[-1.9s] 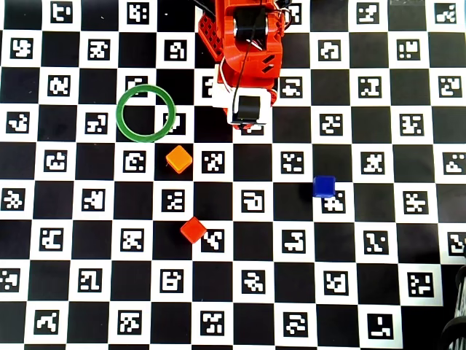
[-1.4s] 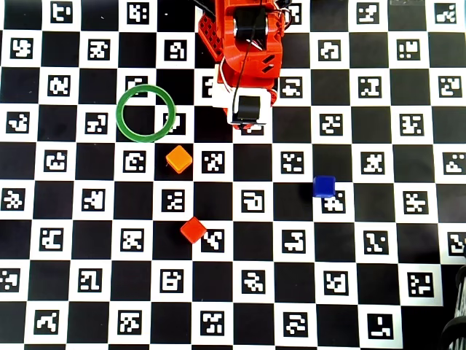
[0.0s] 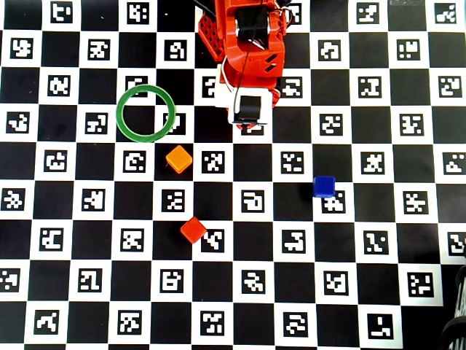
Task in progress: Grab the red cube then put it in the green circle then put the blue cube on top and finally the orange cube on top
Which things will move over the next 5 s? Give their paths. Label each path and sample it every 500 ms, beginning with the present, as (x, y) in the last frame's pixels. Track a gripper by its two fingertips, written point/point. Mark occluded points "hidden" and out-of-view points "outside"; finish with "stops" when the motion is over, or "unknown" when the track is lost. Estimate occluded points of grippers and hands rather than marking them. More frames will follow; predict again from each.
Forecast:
red robot gripper: (242, 128)/(246, 128) (245, 130)/(249, 132) (239, 150)/(237, 171) (233, 169)/(225, 210) (220, 196)/(211, 244) (210, 210)/(204, 256) (202, 218)/(197, 262) (194, 219)/(185, 267) (194, 219)/(179, 267) (197, 220)/(168, 258) (200, 221)/(165, 254)

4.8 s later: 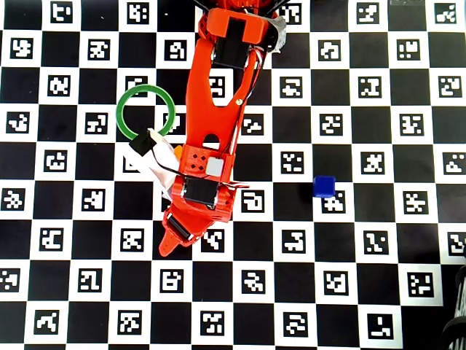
red cube: (193, 230) (193, 230) (193, 230) hidden hidden hidden (149, 103) (148, 106) stops
red robot gripper: (199, 220)/(162, 255) (201, 222)/(169, 252) (201, 222)/(182, 241) (188, 199)/(177, 222) (174, 169)/(167, 195) (164, 137)/(159, 163) (153, 106)/(150, 131) (149, 96)/(144, 122) (149, 98)/(145, 125) (149, 98)/(145, 126) (147, 93)/(143, 127)

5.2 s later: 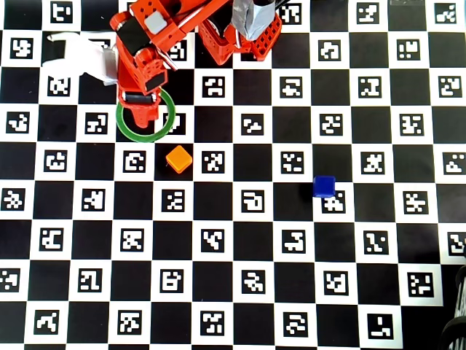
blue cube: (324, 187) (324, 187) (324, 187) (324, 187) (324, 187) (324, 187) (324, 187) (324, 187) hidden hidden (157, 122)
red robot gripper: (146, 92)/(142, 128) (187, 114)/(179, 159) (243, 132)/(238, 179) (310, 148)/(310, 192) (335, 163)/(338, 206) (331, 171)/(332, 216) (326, 175)/(326, 222) (324, 176)/(324, 217) (321, 174)/(321, 203) (268, 165)/(264, 194) (177, 124)/(171, 151)

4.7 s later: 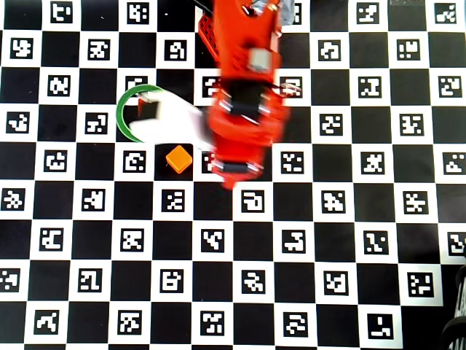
blue cube: hidden (156, 117) (151, 94) (149, 100) (148, 102) (146, 103) (146, 104) (146, 104) hidden hidden (146, 104)
red robot gripper: (234, 160)/(229, 189) (157, 106)/(151, 133) (152, 84)/(147, 111) (150, 90)/(147, 117) (148, 92)/(145, 118) (147, 93)/(144, 119) (147, 93)/(143, 120) (148, 92)/(146, 130) (150, 99)/(142, 149) (175, 131)/(171, 174) (182, 141)/(179, 184)

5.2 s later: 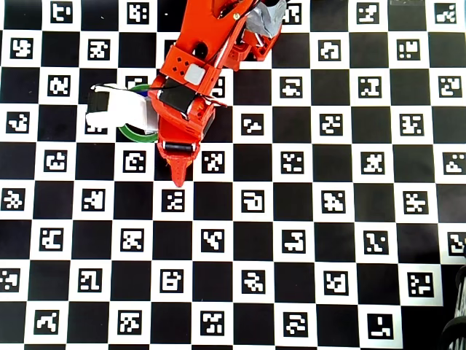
orange cube: (178, 159) (178, 159) hidden (178, 159) (178, 159) (179, 159) (180, 159) (168, 156) hidden hidden hidden
red robot gripper: (182, 142)/(179, 187) (181, 144)/(170, 195) (183, 147)/(175, 192) (183, 147)/(160, 192) (186, 149)/(152, 186) (187, 150)/(159, 179) (188, 150)/(166, 173) (175, 147)/(154, 171) (151, 127)/(138, 154) (142, 106)/(136, 133) (144, 92)/(140, 118)

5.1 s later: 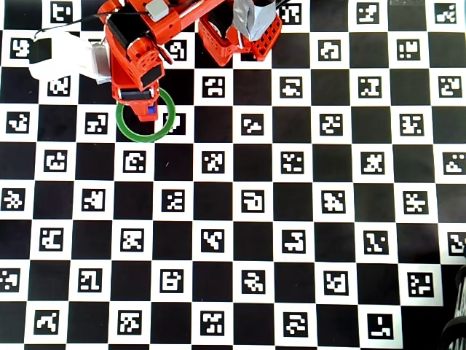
red robot gripper: (144, 89)/(141, 115) (143, 88)/(140, 115) (144, 90)/(141, 116) (144, 90)/(141, 117) (144, 90)/(141, 125) (137, 89)/(128, 133) (166, 117)/(156, 162) (218, 148)/(217, 172) (244, 158)/(250, 162) (239, 148)/(246, 150) (238, 137)/(245, 138)

